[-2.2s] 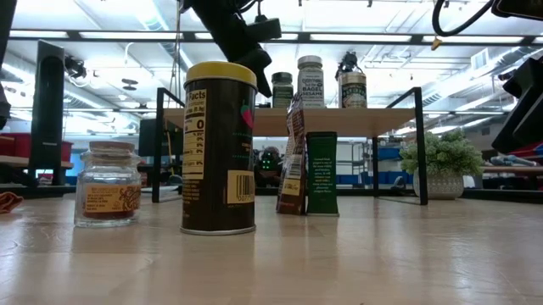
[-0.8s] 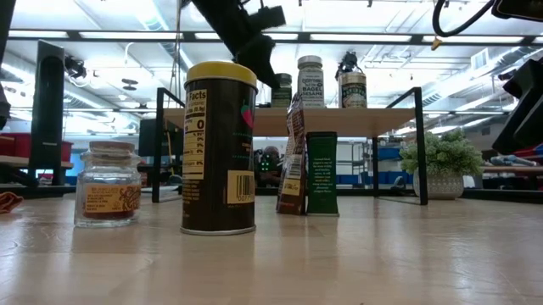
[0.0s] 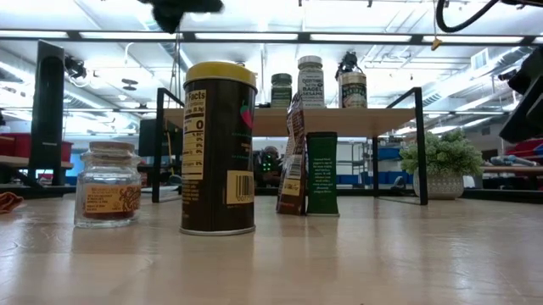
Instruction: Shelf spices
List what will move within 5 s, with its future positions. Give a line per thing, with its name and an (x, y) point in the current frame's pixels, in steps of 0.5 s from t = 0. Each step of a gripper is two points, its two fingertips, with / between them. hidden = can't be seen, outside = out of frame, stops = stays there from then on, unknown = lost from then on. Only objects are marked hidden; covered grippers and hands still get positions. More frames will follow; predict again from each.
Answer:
brown spice can with yellow lid: (219, 148) (219, 148) (219, 148) (219, 148) (219, 148) (219, 145) (219, 126) (218, 107) (230, 80) (283, 30) (313, 34)
robot's left gripper: (222, 8)/(222, 8) (166, 9)/(166, 9) (158, 72)/(158, 72) stops
robot's right gripper: (530, 125)/(505, 140) (385, 31)/(377, 51) outside outside (214, 12)/(200, 43) (218, 75)/(194, 101) (211, 92)/(198, 113) (219, 100)/(210, 116) (217, 26)/(224, 55) outside/(294, 17) (317, 10)/(336, 24)

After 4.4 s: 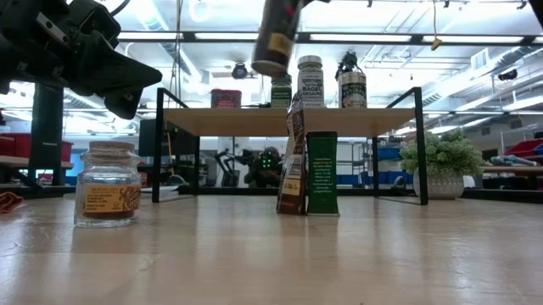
brown spice can with yellow lid: (277, 30) (307, 33) (334, 38) (352, 51) (370, 64) (370, 81) (366, 82) stops
robot's right gripper: outside/(280, 19) (319, 4)/(336, 19) (320, 8)/(338, 22) (374, 28)/(389, 37) (377, 33)/(399, 43) (354, 67)/(375, 73) (347, 68)/(367, 75) (349, 50)/(369, 61) outside/(390, 11) (402, 25)/(400, 49) (368, 82)/(365, 93)

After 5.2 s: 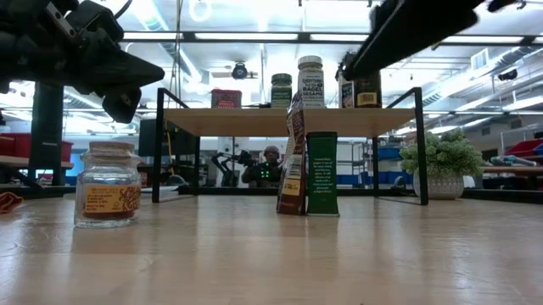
orange taco seasoning pouch: (293, 156) (293, 156) (292, 156) (291, 155) (269, 139) (237, 83) (229, 49) (238, 79) (262, 80) (266, 80) (269, 80)
robot's right gripper: (358, 73)/(347, 78) (319, 83)/(302, 71) (309, 104)/(285, 79) (304, 106)/(282, 88) (279, 127)/(273, 120) (240, 36)/(240, 36) (241, 15)/(241, 15) (245, 59)/(245, 59) (266, 57)/(266, 57) (269, 57)/(269, 57) (264, 56)/(266, 55)

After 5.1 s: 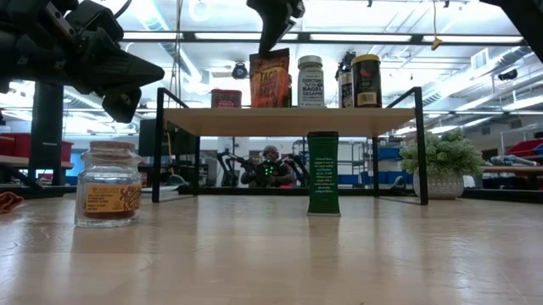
orange taco seasoning pouch: (270, 80) (270, 80) (270, 80) (270, 80) (270, 80) (270, 80) (256, 79) (254, 80) stops
robot's right gripper: (261, 54)/(262, 53) (252, 49)/(256, 47) (246, 41)/(253, 38) (247, 37)/(256, 40) (260, 55)/(269, 56) (268, 60)/(269, 60) (254, 53)/(254, 53) (252, 55)/(252, 55) (253, 68)/(253, 68) (249, 59)/(253, 60) (275, 20)/(280, 23)

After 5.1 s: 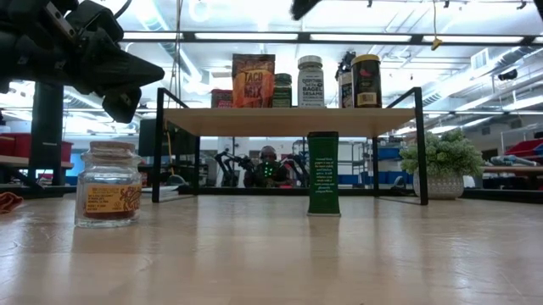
green black pepper tin: (322, 174) (322, 174) (322, 174) (322, 174) (322, 174) (322, 174) (311, 163) (285, 134) (290, 137) (288, 138) (280, 138)
robot's left gripper: (162, 74)/(161, 73) (162, 74)/(161, 73) (162, 74)/(161, 73) (162, 74)/(161, 73) (162, 73)/(162, 72) (162, 73)/(162, 72) (162, 73)/(162, 73) (162, 73)/(162, 73) (162, 71)/(162, 70) (162, 65)/(162, 65) (165, 65)/(158, 51)
robot's right gripper: (290, 14)/(293, 19) (361, 17)/(354, 24) (353, 48)/(339, 50) (331, 53)/(311, 49) (352, 107)/(307, 91) (337, 157)/(290, 141) (328, 150)/(306, 143) (299, 115)/(284, 112) (305, 115)/(294, 115) (302, 118)/(299, 121) (294, 117)/(299, 123)

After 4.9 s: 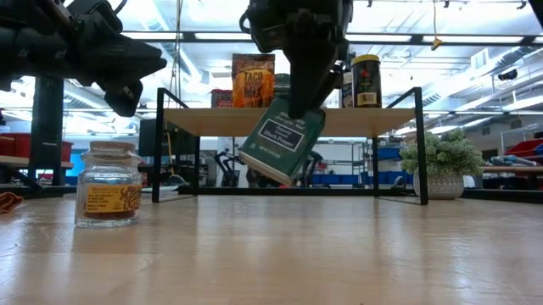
green black pepper tin: (283, 139) (271, 133) (269, 132) (270, 123) (254, 88) (248, 81) (248, 78) (241, 72) (232, 64) (238, 65) (245, 66)
robot's left gripper: (164, 62)/(160, 54) (171, 77)/(156, 40) (169, 57)/(148, 17) (179, 36)/(188, 31) (208, 37)/(219, 37) (225, 44)/(246, 42) (226, 46)/(255, 41) (234, 53)/(264, 48) (233, 37)/(262, 41) (226, 42)/(255, 49) (227, 43)/(251, 50)
robot's right gripper: (296, 118)/(300, 124) (285, 110)/(291, 118) (276, 106)/(283, 115) (290, 100)/(298, 108) (264, 65)/(273, 77) (261, 62)/(271, 74) (261, 64)/(271, 75) (254, 55)/(265, 69) (247, 45)/(257, 60) (248, 35)/(259, 51) (258, 46)/(269, 60)

